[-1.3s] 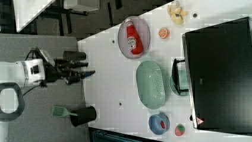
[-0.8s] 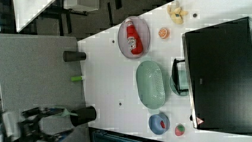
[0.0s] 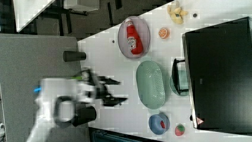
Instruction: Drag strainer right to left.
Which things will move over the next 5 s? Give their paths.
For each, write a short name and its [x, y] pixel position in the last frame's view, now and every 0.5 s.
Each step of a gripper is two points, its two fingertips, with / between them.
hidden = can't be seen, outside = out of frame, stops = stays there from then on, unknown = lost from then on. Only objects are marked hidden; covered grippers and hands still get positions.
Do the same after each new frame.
green oval strainer: [150, 85] [150, 85] [150, 85] [149, 85] [140, 86] [131, 87] [123, 88] [117, 88] [112, 89] [108, 90] [106, 91]
black two-finger gripper: [120, 83]/[128, 99] [130, 82]/[135, 97] [139, 80]/[142, 96] [146, 79]/[148, 94] [138, 79]/[139, 94] [130, 80]/[131, 94] [122, 81]/[123, 95] [115, 82]/[115, 95] [110, 83]/[111, 96] [107, 83]/[107, 96] [103, 85]/[104, 97]

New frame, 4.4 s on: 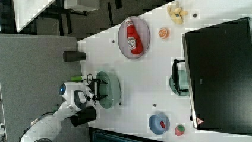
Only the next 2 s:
black two-finger gripper: [108, 83]/[108, 96] [104, 84]/[105, 97] [99, 84]/[102, 97] [83, 69]/[91, 83] [72, 58]/[85, 73]

